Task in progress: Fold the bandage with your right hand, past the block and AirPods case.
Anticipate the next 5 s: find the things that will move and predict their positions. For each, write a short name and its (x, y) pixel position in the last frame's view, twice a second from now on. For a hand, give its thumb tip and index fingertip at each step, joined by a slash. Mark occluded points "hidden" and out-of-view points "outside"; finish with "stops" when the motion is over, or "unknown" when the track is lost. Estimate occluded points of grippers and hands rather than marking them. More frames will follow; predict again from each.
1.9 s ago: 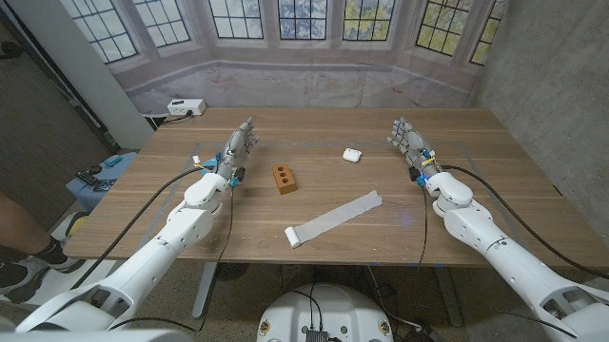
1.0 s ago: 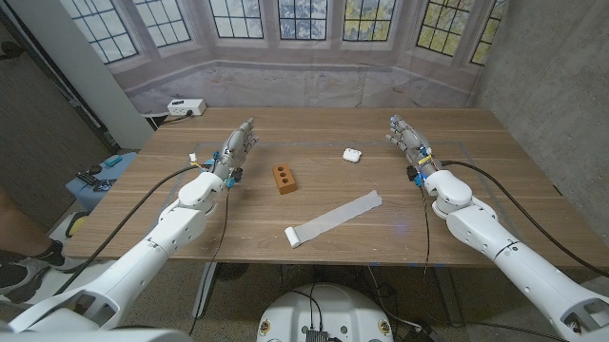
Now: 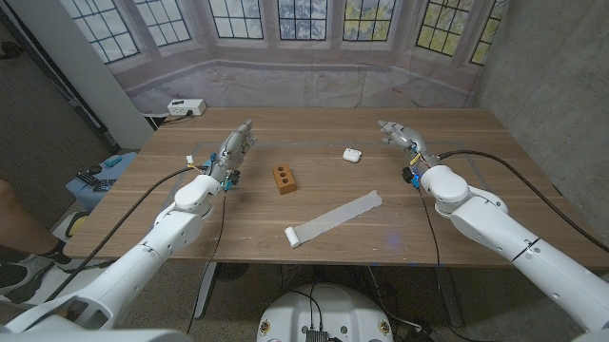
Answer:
right robot hand: (390, 136)/(379, 122) (384, 139)/(371, 126) (379, 141)/(369, 135) (373, 144)/(375, 140) (373, 152)/(378, 147) (374, 160)/(380, 154) (374, 168)/(381, 161) (373, 174)/(379, 168) (371, 179)/(378, 174) (370, 183)/(376, 179) (369, 186)/(376, 183)

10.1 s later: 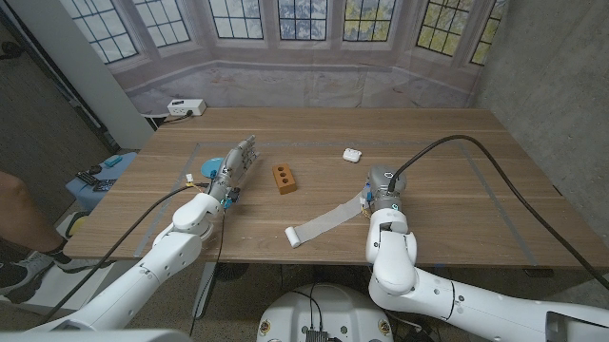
white bandage: (331, 219) (329, 219) (326, 220) (324, 220) (323, 220) (321, 221) (321, 222) stops
right robot hand: (362, 195)/(365, 191) (358, 196)/(362, 191) (353, 195)/(358, 191) (350, 195)/(354, 191) (346, 195)/(350, 191) (343, 195)/(347, 191) (339, 195)/(343, 191) (335, 198)/(339, 194) (331, 202)/(335, 198) (328, 206)/(332, 202) (325, 209)/(329, 205)

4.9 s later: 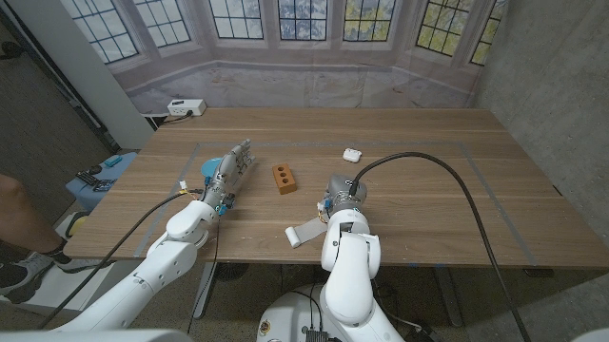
right robot hand: (325, 208)/(329, 204) (322, 211)/(326, 207) (319, 213)/(324, 209) (314, 212)/(320, 207) (310, 211)/(318, 205) (306, 210)/(316, 202) (305, 202)/(315, 195) (304, 191)/(314, 188) (304, 181)/(313, 178) (308, 169)/(313, 166) (322, 162)/(318, 159)

